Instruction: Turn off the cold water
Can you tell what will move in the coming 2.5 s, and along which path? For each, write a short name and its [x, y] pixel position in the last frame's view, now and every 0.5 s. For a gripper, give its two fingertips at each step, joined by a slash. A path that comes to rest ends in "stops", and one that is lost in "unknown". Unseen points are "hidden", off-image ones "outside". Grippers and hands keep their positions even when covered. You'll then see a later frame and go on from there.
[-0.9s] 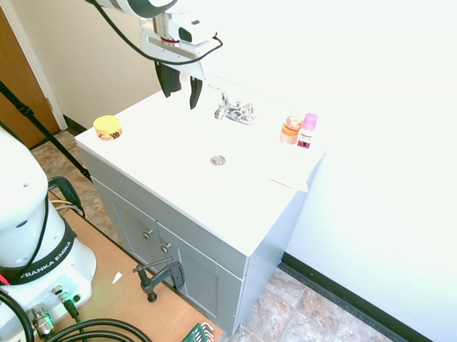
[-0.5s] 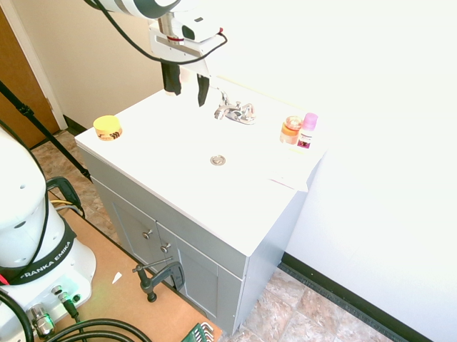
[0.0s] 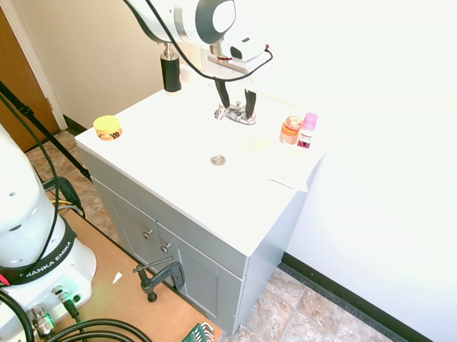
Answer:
gripper: [251, 110]/[232, 98] [254, 99]/[235, 88] [257, 110]/[238, 99] [265, 114]/[246, 103] [277, 117]/[258, 106] [283, 112]/[264, 102]

